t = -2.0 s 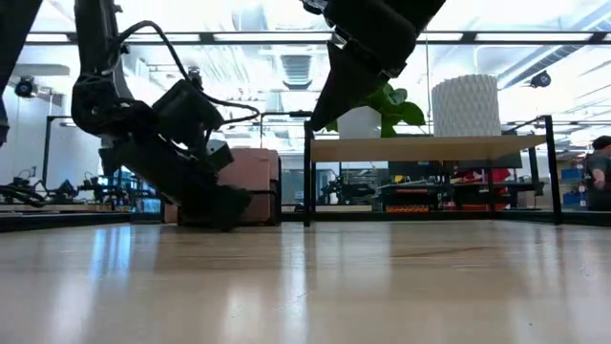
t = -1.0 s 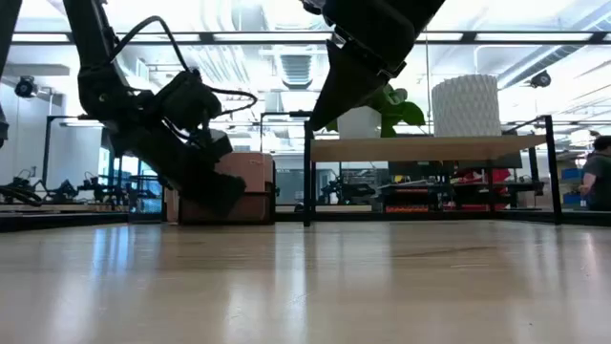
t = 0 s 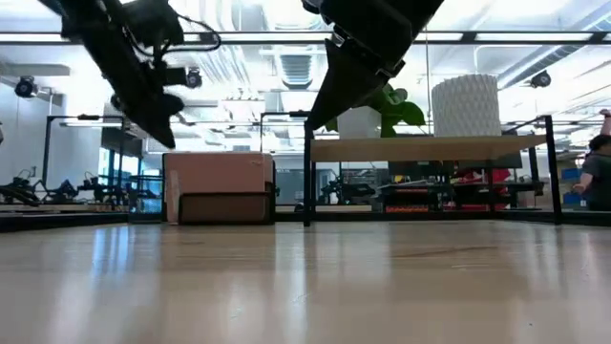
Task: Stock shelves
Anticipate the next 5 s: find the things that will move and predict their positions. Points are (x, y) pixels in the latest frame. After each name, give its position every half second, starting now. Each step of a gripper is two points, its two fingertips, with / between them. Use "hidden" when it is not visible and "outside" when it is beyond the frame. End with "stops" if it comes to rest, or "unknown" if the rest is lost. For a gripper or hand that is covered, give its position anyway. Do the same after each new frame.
left gripper: (168, 146)/(174, 148) (165, 147)/(176, 149) (163, 149)/(178, 151) (160, 150)/(180, 152) (154, 157)/(172, 159) (148, 163)/(165, 166) (144, 169)/(160, 171) (142, 172)/(158, 174) (141, 175)/(157, 177) (137, 174)/(152, 176) (137, 155)/(151, 157)
right gripper: (309, 131)/(306, 126) (310, 134)/(307, 129) (311, 137)/(308, 131) (312, 140)/(309, 134) (311, 142)/(308, 136) (311, 144)/(307, 138) (308, 143)/(304, 138) (302, 139)/(298, 133) (295, 135)/(291, 129) (294, 136)/(290, 130) (292, 139)/(288, 133)

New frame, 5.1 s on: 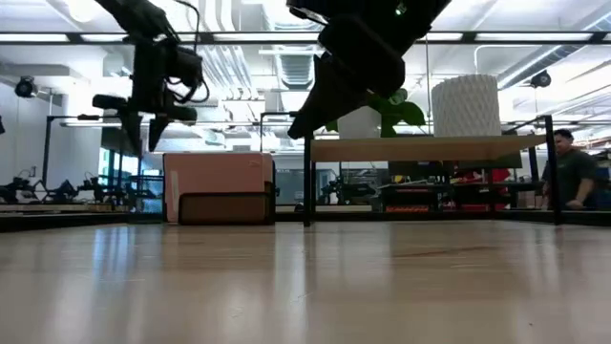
black mesh pen cup: (146, 199) (146, 199) (146, 199) (146, 199) (146, 199) (144, 196) (150, 190) (141, 140) (149, 97) (156, 58) (161, 41)
left gripper: (137, 151)/(151, 152) (128, 161)/(152, 162) (120, 169)/(152, 170) (117, 172)/(151, 169) (120, 183)/(150, 174) (126, 195)/(140, 189) (130, 185)/(136, 183) (120, 142)/(125, 140) (127, 106)/(131, 102) (140, 72)/(143, 68) (156, 61)/(159, 56)
right gripper: (291, 140)/(287, 134) (288, 137)/(284, 131) (284, 136)/(280, 130) (275, 139)/(270, 133) (270, 140)/(265, 134) (272, 144)/(267, 139) (274, 149)/(269, 143) (274, 149)/(269, 143) (274, 149)/(269, 143) (269, 141)/(264, 135) (268, 139)/(263, 134)

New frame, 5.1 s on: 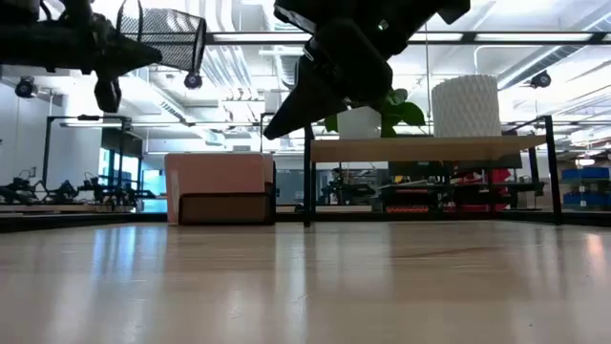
black mesh pen cup: (162, 38) (175, 47) (188, 55) (219, 82) (250, 110) (282, 137) (296, 151) (311, 165) (303, 183) (296, 190) (295, 190)
left gripper: (159, 59)/(162, 54) (171, 67)/(174, 63) (182, 75)/(185, 71) (211, 95)/(214, 91) (240, 115)/(243, 111) (268, 135)/(272, 132) (280, 150)/(284, 147) (292, 164)/(296, 162) (292, 171)/(298, 168) (296, 163)/(295, 167) (289, 108)/(283, 127)
right gripper: (268, 140)/(264, 134) (268, 137)/(263, 131) (267, 134)/(263, 128) (296, 126)/(291, 120) (324, 117)/(320, 112) (352, 109)/(348, 104) (363, 108)/(359, 103) (374, 107)/(370, 102) (370, 105)/(367, 100) stops

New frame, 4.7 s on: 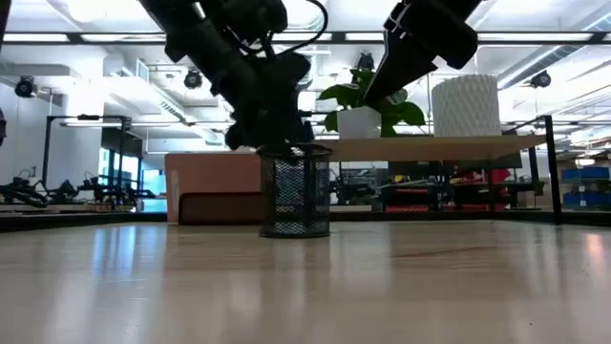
black mesh pen cup: (295, 190) (295, 190) (295, 190) (295, 190) (296, 190) (312, 191) (362, 192) (383, 192) (386, 192) (390, 192) (399, 192)
left gripper: (300, 156)/(294, 166) (283, 75)/(276, 101) (223, 71)/(226, 97) (223, 143)/(218, 152) (252, 176)/(247, 181) (287, 191)/(283, 195) (336, 195)/(332, 198) (353, 203)/(349, 205) (348, 212)/(344, 215) (348, 219)/(345, 222) (372, 212)/(368, 216)
right gripper: (368, 104)/(364, 99) (368, 105)/(365, 100) (369, 113)/(366, 108) (375, 124)/(371, 119) (391, 142)/(387, 136) (424, 173)/(421, 165) (414, 183)/(418, 175) (405, 193)/(419, 188) (397, 205)/(423, 201) (389, 214)/(426, 212) (388, 214)/(427, 213)

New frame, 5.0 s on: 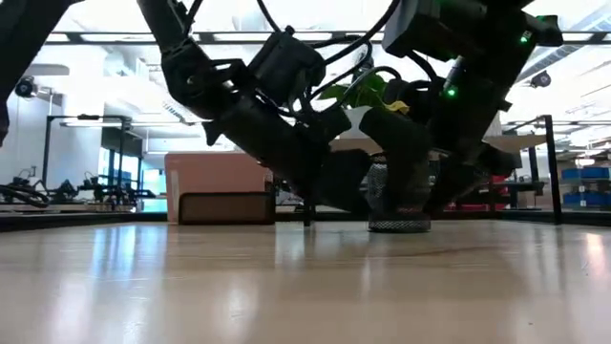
black mesh pen cup: (399, 192) (420, 192) (445, 192) (443, 192) (431, 193) (412, 194) (413, 194) (414, 195) (415, 195) (419, 195) (422, 196)
left gripper: (372, 212)/(368, 216) (395, 214)/(390, 218) (406, 217)/(401, 221) (364, 226)/(359, 231) (321, 226)/(316, 231) (312, 226)/(307, 231) stops
right gripper: (388, 214)/(427, 213) (420, 218)/(459, 221) (438, 219)/(485, 221) (429, 218)/(474, 217) (411, 210)/(452, 209) (391, 191)/(434, 194) (388, 196)/(429, 197) (384, 200)/(423, 200) (380, 204)/(417, 203) (388, 202)/(426, 201) (397, 199)/(435, 199)

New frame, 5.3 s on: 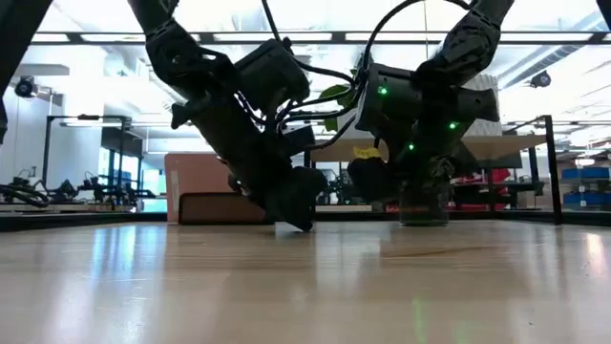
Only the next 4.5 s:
left gripper: (312, 226)/(307, 231) (290, 202)/(285, 207) (267, 178)/(263, 182) (226, 153)/(222, 156) (177, 171)/(172, 175) (161, 179)/(157, 185) (163, 168)/(158, 174) (161, 161)/(158, 168) (162, 160)/(158, 166) (167, 152)/(163, 159)
right gripper: (402, 198)/(440, 198) (399, 189)/(425, 188) (396, 180)/(409, 178) (401, 181)/(409, 179) (418, 204)/(425, 202) (430, 223)/(436, 221) (431, 221)/(438, 219) (430, 210)/(436, 208) (368, 138)/(372, 135) (372, 112)/(378, 109)

